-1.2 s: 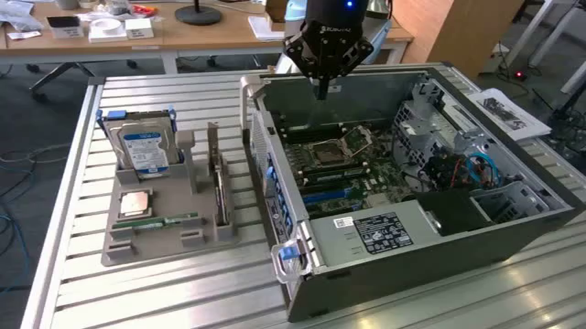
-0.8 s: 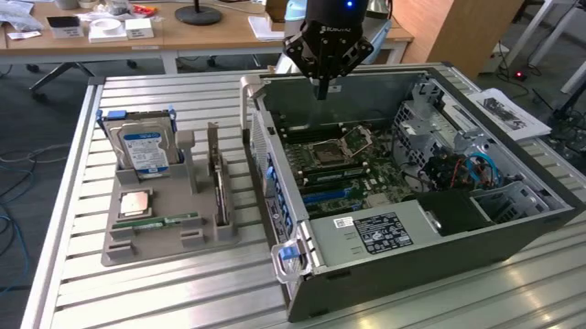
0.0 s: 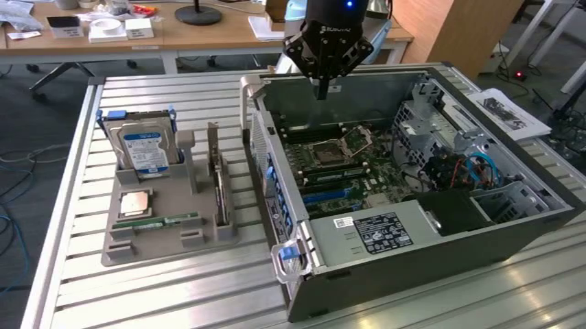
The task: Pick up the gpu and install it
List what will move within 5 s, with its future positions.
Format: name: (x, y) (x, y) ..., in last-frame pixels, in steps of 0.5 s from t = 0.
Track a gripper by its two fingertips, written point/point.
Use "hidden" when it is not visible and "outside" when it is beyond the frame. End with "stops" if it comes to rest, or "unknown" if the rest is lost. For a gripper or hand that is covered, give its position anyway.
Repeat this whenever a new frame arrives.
black two-finger gripper: (319, 99)/(323, 99) (314, 99)/(318, 99) (309, 100)/(313, 100) (304, 101)/(308, 101) (299, 101)/(303, 101) (294, 102)/(298, 102) (289, 102)/(294, 102) (283, 103)/(288, 103) (277, 104)/(281, 104) (270, 105)/(275, 105) (262, 106)/(268, 106)

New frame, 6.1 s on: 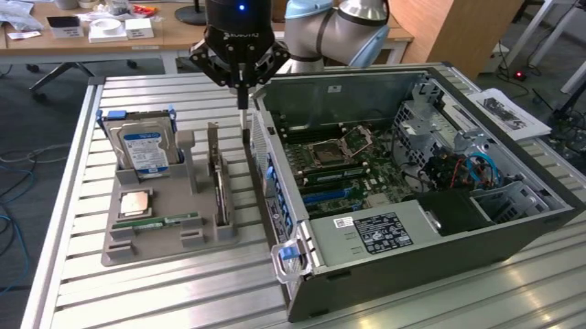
black two-finger gripper: (240, 109)/(245, 109) (233, 109)/(239, 109) (227, 110)/(232, 110) (220, 111)/(225, 111) (213, 111)/(219, 111) (210, 112)/(216, 112) (210, 112)/(216, 112) (210, 112)/(215, 112) (210, 113)/(215, 113) stops

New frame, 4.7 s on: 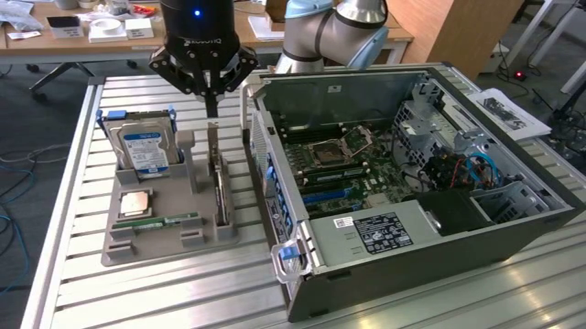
black two-finger gripper: (210, 116)/(215, 116) (210, 118)/(215, 118) (209, 120)/(214, 120) (206, 121)/(212, 121) (205, 123)/(210, 123) (203, 124)/(209, 124) (203, 124)/(209, 124) (203, 124)/(209, 124) (200, 124)/(212, 124) (195, 124)/(217, 123) (192, 124)/(220, 123)

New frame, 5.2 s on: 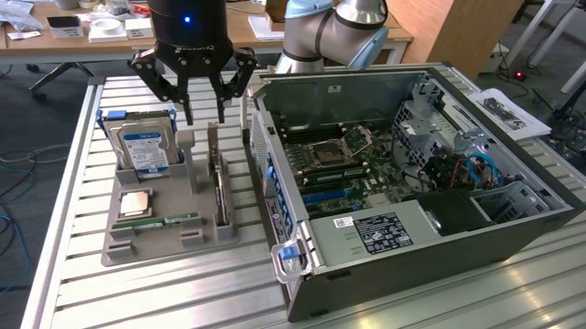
black two-finger gripper: (190, 124)/(222, 122) (191, 128)/(222, 126) (192, 132)/(222, 130) (192, 135)/(222, 134) (193, 139)/(222, 137) (193, 143)/(223, 142) (194, 148)/(223, 146) (195, 152)/(223, 150) (196, 156)/(223, 154) (196, 159)/(224, 156) (197, 163)/(224, 160)

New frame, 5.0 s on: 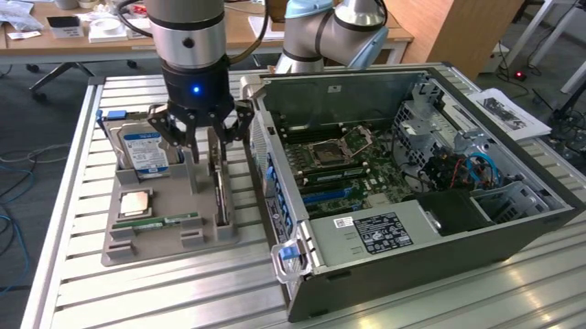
black two-finger gripper: (197, 163)/(224, 160) (197, 165)/(225, 162) (198, 166)/(225, 164) (198, 168)/(225, 166) (199, 170)/(225, 167) (199, 171)/(225, 168) (199, 171)/(225, 168) (199, 171)/(225, 168) (202, 171)/(229, 168) stops

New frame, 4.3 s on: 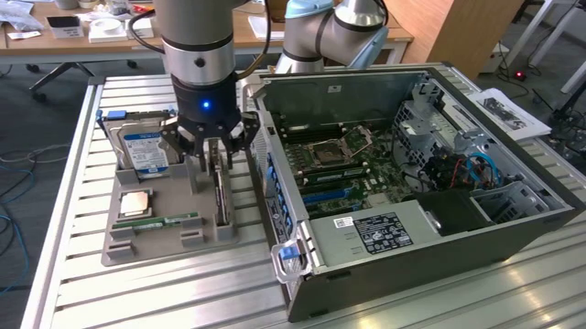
black two-finger gripper: (204, 171)/(231, 168) (205, 173)/(231, 170) (205, 174)/(231, 171) (205, 176)/(231, 173) (206, 178)/(232, 175) (206, 179)/(232, 176) (205, 180)/(231, 177) (204, 182)/(230, 179) (205, 185)/(230, 182) stops

